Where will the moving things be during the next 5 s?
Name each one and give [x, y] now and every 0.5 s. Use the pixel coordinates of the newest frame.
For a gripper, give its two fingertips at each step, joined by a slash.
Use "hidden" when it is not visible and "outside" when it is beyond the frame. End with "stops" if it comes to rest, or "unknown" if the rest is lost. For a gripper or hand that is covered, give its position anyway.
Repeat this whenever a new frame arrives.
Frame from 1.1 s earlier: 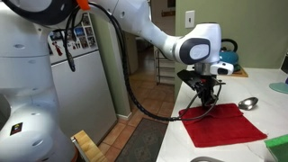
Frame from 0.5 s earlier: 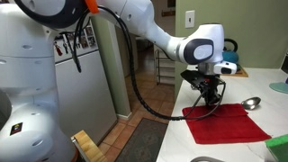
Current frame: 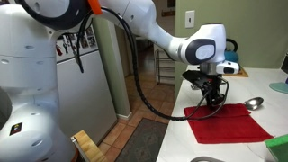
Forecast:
gripper: [213, 110]/[210, 107] [223, 114]/[212, 105] [227, 123]/[212, 107] [227, 140]/[212, 120] [228, 141]/[213, 121] [234, 148]/[217, 127] [238, 152]/[223, 134] [239, 149]/[228, 136] [238, 144]/[230, 135] [232, 134]/[231, 133] [237, 129]/[236, 128]

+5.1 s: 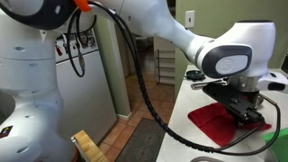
red cloth: [226, 122] [228, 118] [229, 113] [230, 107] [228, 103] [222, 100] [216, 99] [216, 100] [217, 103] stops
large metal spoon: [241, 104] [242, 104] [242, 104] [243, 104] [243, 104] [238, 103] [233, 101] [232, 101] stops
gripper: [238, 128]/[237, 127] [243, 117]/[242, 116] [239, 107]/[238, 107] [235, 100]/[234, 100] [231, 92]/[230, 92] [218, 91]/[217, 91] [208, 96]/[207, 96] [212, 96]/[207, 96] [224, 97]/[208, 98] [234, 96]/[213, 97] [239, 96]/[216, 94]

